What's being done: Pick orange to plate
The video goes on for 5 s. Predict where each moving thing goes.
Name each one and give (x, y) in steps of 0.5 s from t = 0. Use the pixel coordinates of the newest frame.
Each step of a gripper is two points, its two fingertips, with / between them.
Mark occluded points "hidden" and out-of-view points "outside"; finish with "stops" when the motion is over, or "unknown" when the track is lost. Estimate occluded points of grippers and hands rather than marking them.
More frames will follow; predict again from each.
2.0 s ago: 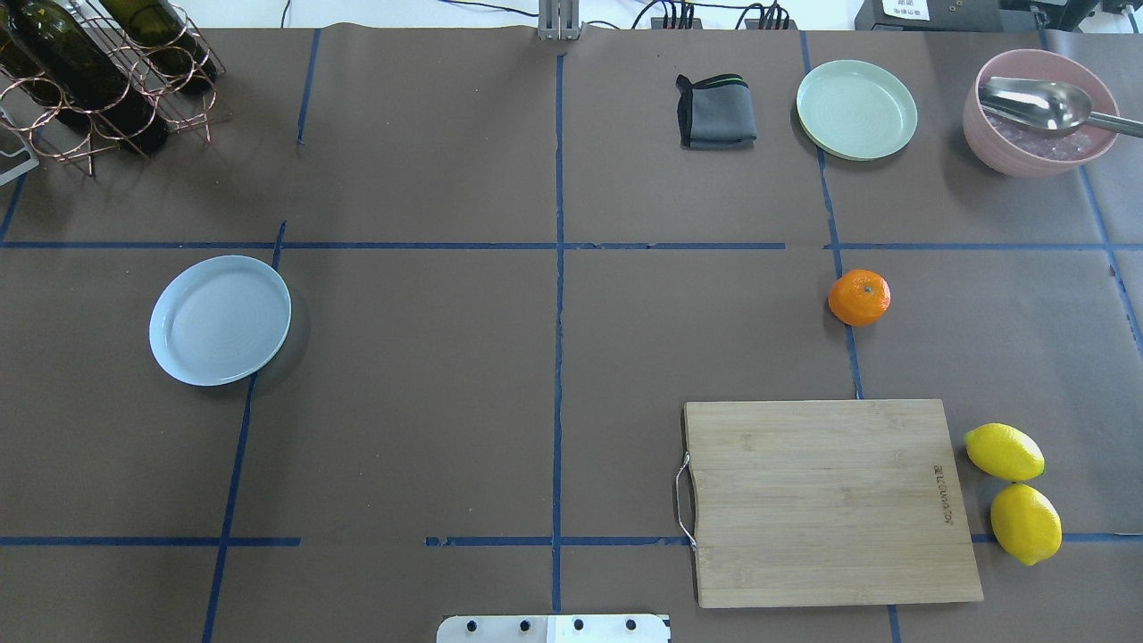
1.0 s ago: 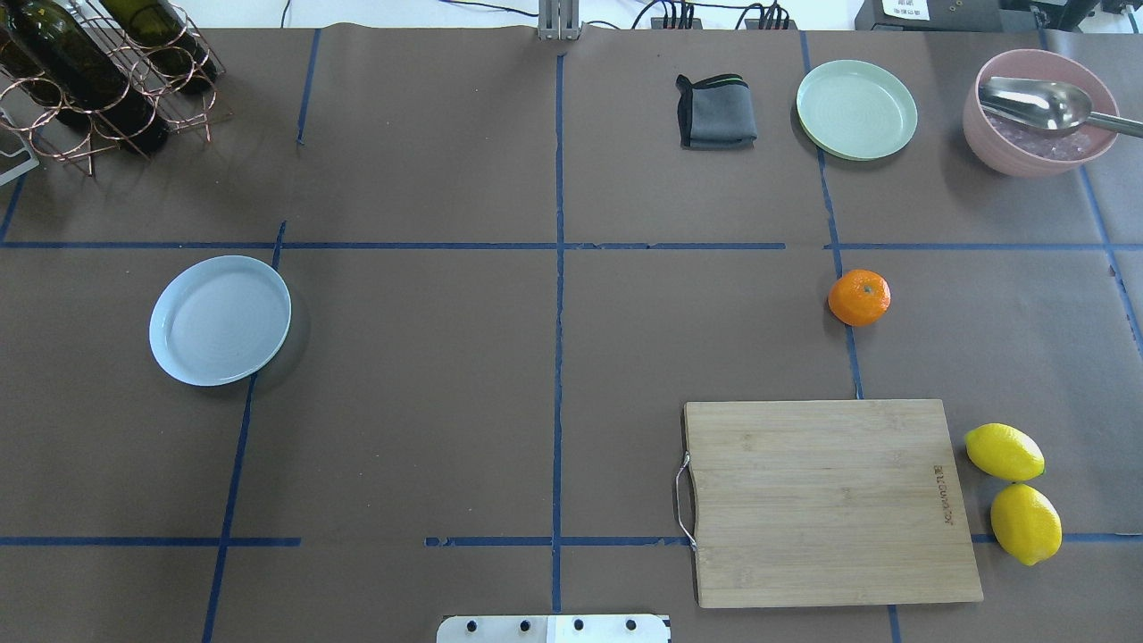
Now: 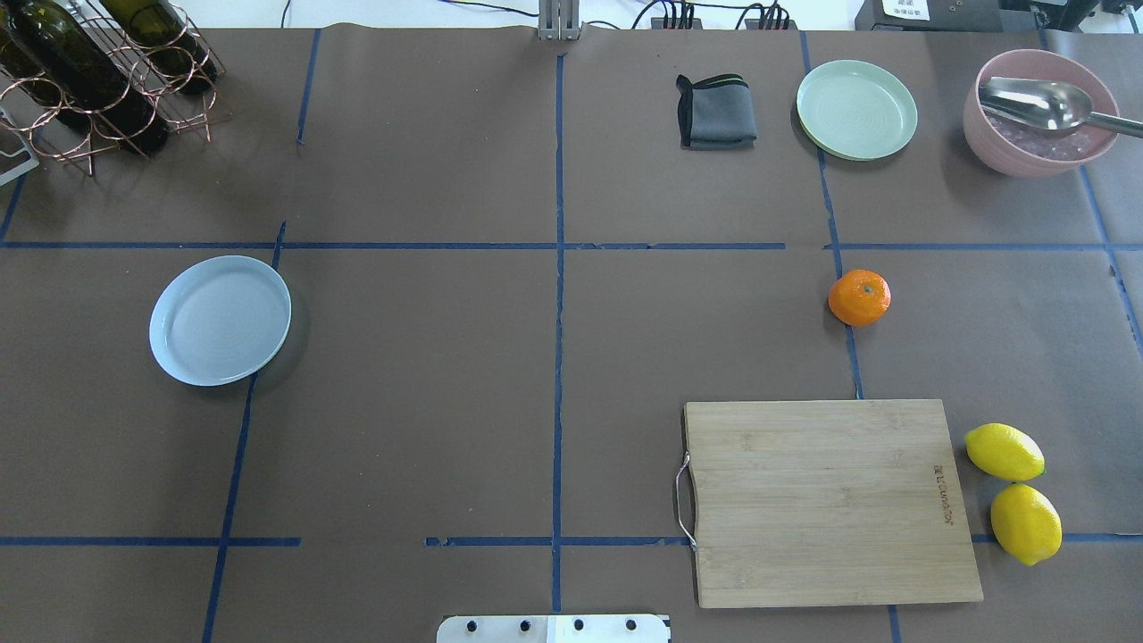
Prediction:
light blue plate: (220, 320) (220, 320) (220, 320) (220, 320) (227, 318) (283, 299) (470, 274) (546, 304) (561, 320) stops
robot's left gripper: outside outside/(47, 275) (107, 316)/(141, 313) (160, 326)/(184, 322) (179, 321)/(180, 321) (244, 291)/(246, 290) (412, 270)/(414, 269) (499, 327)/(501, 327) (491, 335)/(515, 329) (378, 291)/(446, 295) (105, 183)/(173, 216)

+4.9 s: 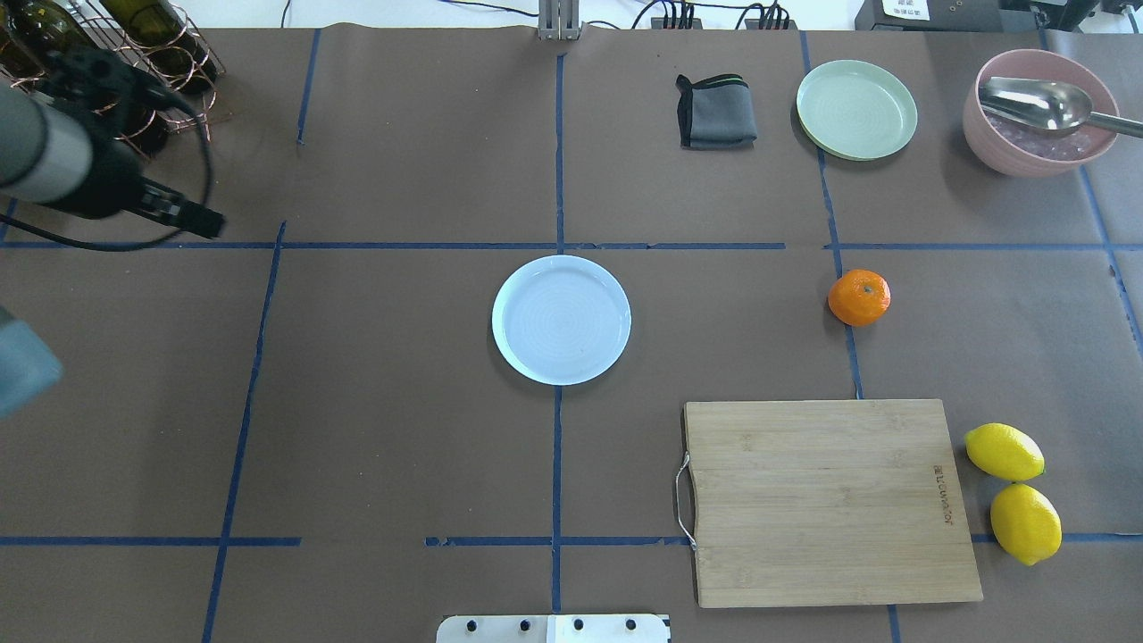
orange: (859, 296) (859, 296) (859, 296) (859, 296) (859, 296) (859, 296) (859, 296) (853, 296) (847, 295) (738, 275) (626, 259)
robot's left gripper: (162, 201)/(231, 230) outside outside outside outside outside stops
robot's right gripper: outside outside (1125, 227)/outside (957, 223)/(1023, 209) (844, 253)/(910, 241) (836, 275)/(901, 262) (833, 293)/(896, 279) (829, 305)/(892, 290) (812, 299)/(863, 286) (691, 265)/(743, 259) (567, 274)/(619, 272)

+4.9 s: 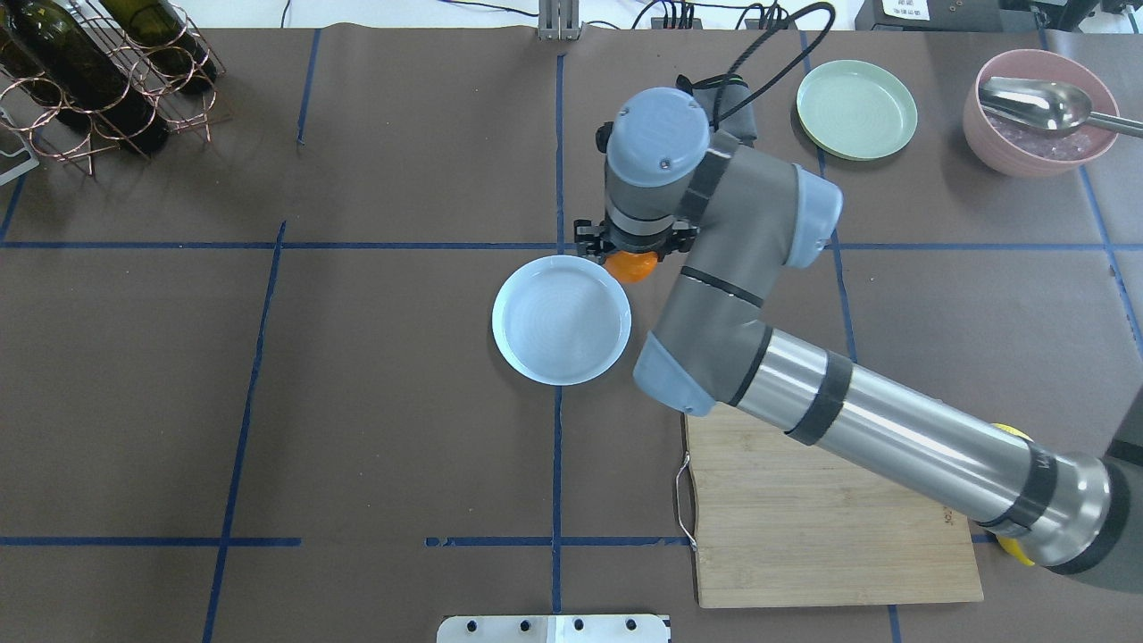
orange: (630, 255) (601, 275) (571, 295) (555, 305) stops
robot's right gripper: (578, 267)/(630, 265) (550, 302)/(600, 301) (535, 312)/(587, 311) (537, 282)/(602, 283) (682, 193)/(753, 184) (925, 137)/(992, 112) outside outside outside stops

